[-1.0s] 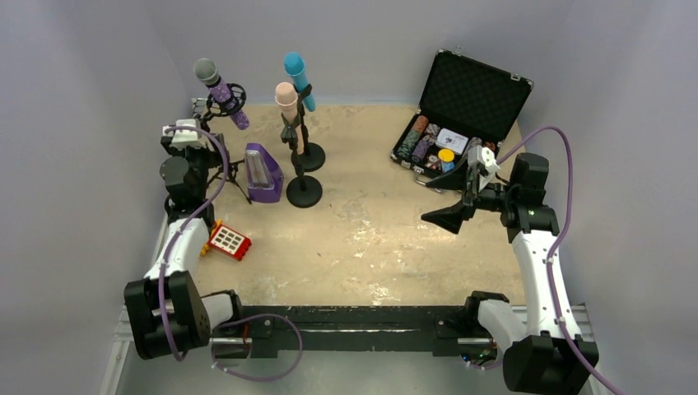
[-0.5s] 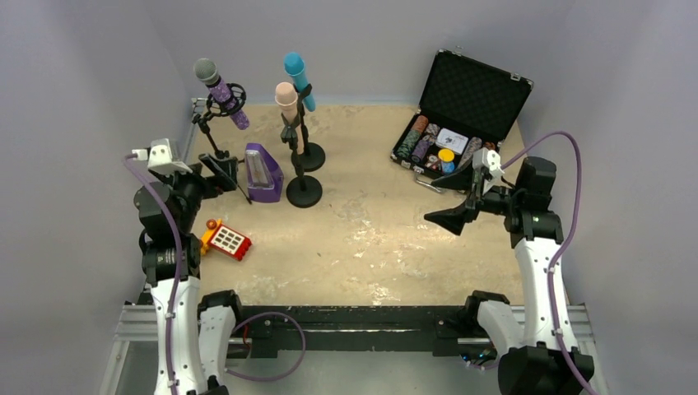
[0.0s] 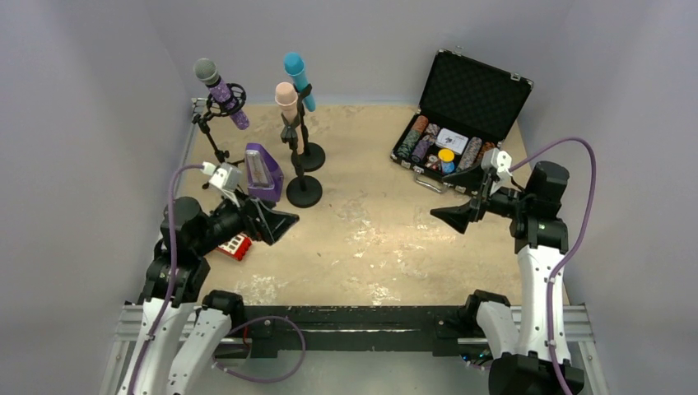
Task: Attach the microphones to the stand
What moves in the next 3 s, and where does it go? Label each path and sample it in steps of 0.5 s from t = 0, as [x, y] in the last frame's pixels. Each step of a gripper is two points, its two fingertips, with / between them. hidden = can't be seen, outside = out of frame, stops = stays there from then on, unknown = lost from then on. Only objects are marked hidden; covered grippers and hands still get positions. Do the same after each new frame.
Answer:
robot's left gripper: [276, 203]/[297, 215] [318, 240]/[335, 259] [314, 220]/[335, 239] [300, 218]/[324, 235] [290, 219]/[315, 236] [278, 220]/[305, 235] [272, 223]/[300, 236]
robot's right gripper: [431, 209]/[443, 178] [433, 206]/[446, 176] [435, 203]/[450, 175] [437, 200]/[454, 174] [440, 201]/[460, 177] [443, 196]/[466, 175] [449, 188]/[475, 173]

